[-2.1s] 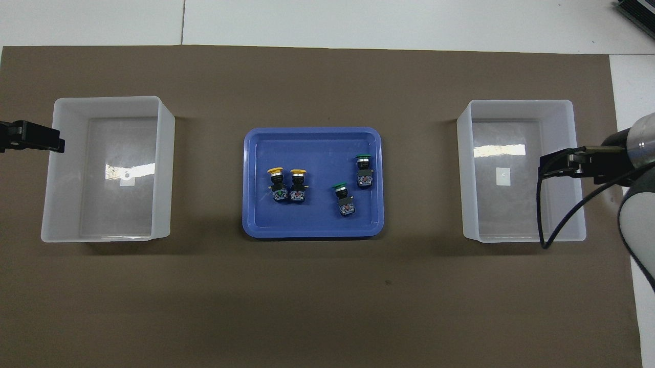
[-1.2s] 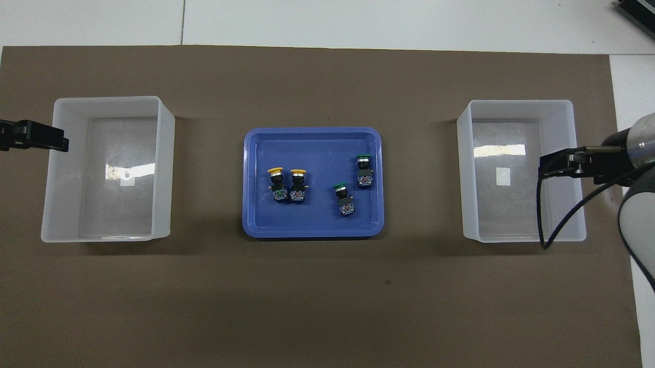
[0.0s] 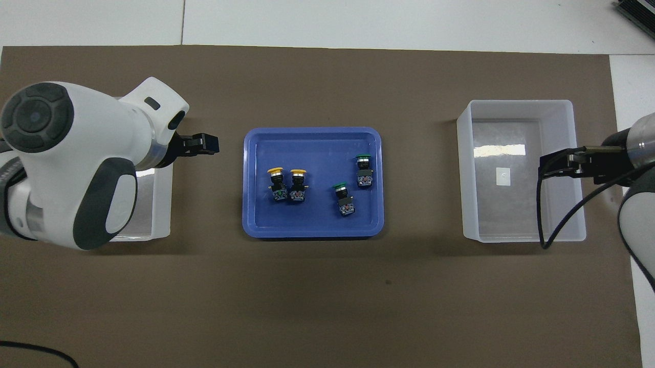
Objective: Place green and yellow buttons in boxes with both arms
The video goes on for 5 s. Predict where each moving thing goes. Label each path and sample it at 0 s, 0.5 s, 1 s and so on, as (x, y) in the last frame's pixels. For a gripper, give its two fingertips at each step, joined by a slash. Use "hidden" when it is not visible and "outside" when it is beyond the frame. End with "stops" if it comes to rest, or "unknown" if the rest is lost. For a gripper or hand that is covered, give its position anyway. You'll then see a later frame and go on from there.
yellow push button: (277, 184) (277, 184) (277, 184) (277, 184) (277, 184) (276, 182) (265, 164) (201, 138) (140, 140) (121, 161) (132, 175)
robot's left gripper: (209, 148)/(165, 153) (235, 153)/(202, 159) (270, 165)/(243, 172) (282, 170)/(260, 176) (281, 173)/(263, 177) (279, 172)/(267, 175) (270, 152)/(258, 156) (205, 126)/(191, 129) (132, 125)/(117, 126) (126, 149)/(112, 149) (140, 166)/(127, 166)

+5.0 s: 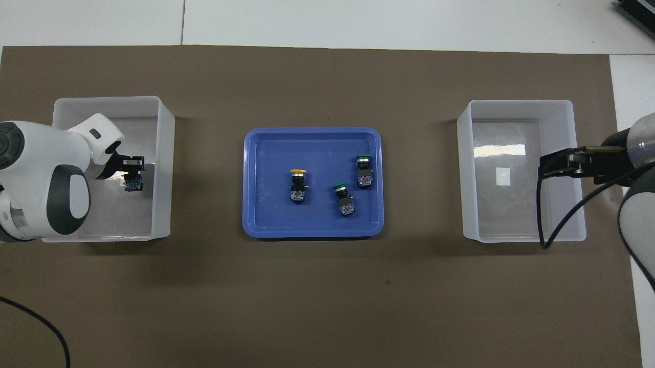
robot's left gripper: (140, 165)/(127, 165) (144, 163)/(118, 162) (123, 136)/(94, 135) (156, 133)/(127, 134) (198, 138)/(170, 141) (220, 143)/(193, 147) (246, 152)/(221, 157) (265, 159)/(242, 164) (288, 171)/(267, 177) (299, 180)/(279, 186) (309, 186)/(290, 192)
robot's right gripper: (595, 178)/(543, 173) (592, 178)/(540, 174) (581, 177)/(528, 175) (561, 169)/(509, 170) (490, 162)/(443, 165) (429, 159)/(387, 165) (393, 173)/(355, 181) (372, 189)/(337, 199) (367, 200)/(333, 211) (355, 205)/(336, 211) (366, 204)/(335, 215)

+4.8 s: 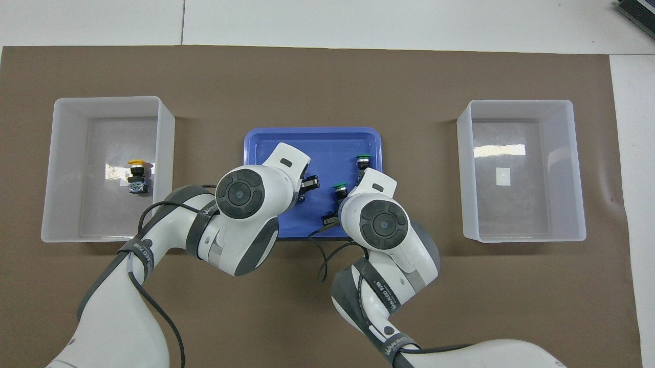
yellow push button: (298, 185) hidden hidden (274, 147) (253, 136) (209, 124) (180, 126) (151, 130) (124, 135) (94, 142) (98, 157)
green push button: (344, 199) (344, 199) (344, 199) (344, 199) (344, 199) (348, 193) (411, 180) (470, 165) (502, 148) (504, 136) (499, 137)
robot's left gripper: (306, 184)/(287, 190) (309, 189)/(292, 194) (305, 186)/(291, 191) (293, 161)/(278, 167) (266, 135)/(251, 142) (218, 130)/(201, 136) (182, 135)/(164, 139) (159, 140)/(141, 141) (133, 143)/(115, 144) (99, 151)/(80, 151) (105, 165)/(88, 166)
robot's right gripper: (355, 206)/(339, 212) (381, 196)/(344, 207) (389, 190)/(352, 201) (377, 189)/(342, 200) (360, 197)/(329, 209) (355, 194)/(341, 199) (412, 187)/(395, 189) (488, 172)/(470, 171) (505, 153)/(488, 153) (510, 140)/(494, 141) (506, 142)/(489, 142)

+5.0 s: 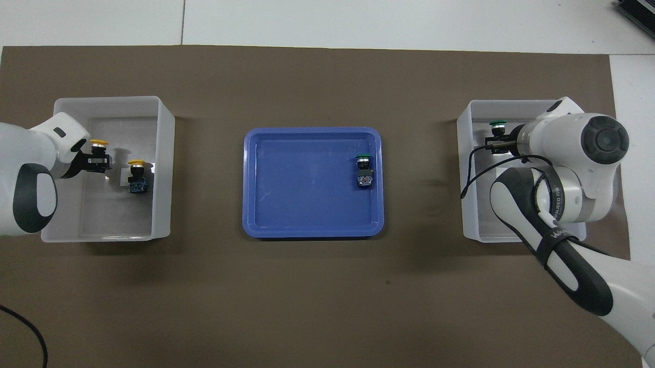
robot's left gripper: (105, 164)/(87, 165) (108, 160)/(83, 161) (95, 140)/(71, 140) (95, 138)/(71, 136) (101, 140)/(77, 139) (117, 138)/(84, 135) (114, 131)/(61, 129) (97, 128)/(42, 126) stops
robot's right gripper: (505, 142)/(490, 142) (529, 128)/(490, 130) (557, 125)/(511, 126) (467, 123)/(426, 123) (401, 122)/(363, 120) (381, 132)/(343, 133) (363, 147)/(327, 152) (371, 154)/(336, 162) (370, 160)/(339, 167) (358, 165)/(347, 167) (414, 143)/(400, 143)

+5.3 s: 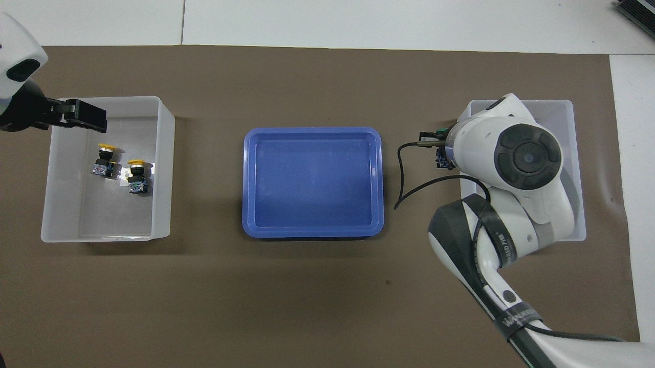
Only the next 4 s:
green push button: (444, 149) (508, 149) (532, 146) (524, 139) (514, 139) stops
robot's right gripper: (454, 139)/(439, 138) (518, 141)/(504, 140) (539, 139)/(525, 139) (528, 130)/(516, 130) (523, 128)/(501, 128) (544, 128)/(504, 127) (544, 156)/(498, 153) (572, 169)/(523, 161) (585, 170)/(534, 164)

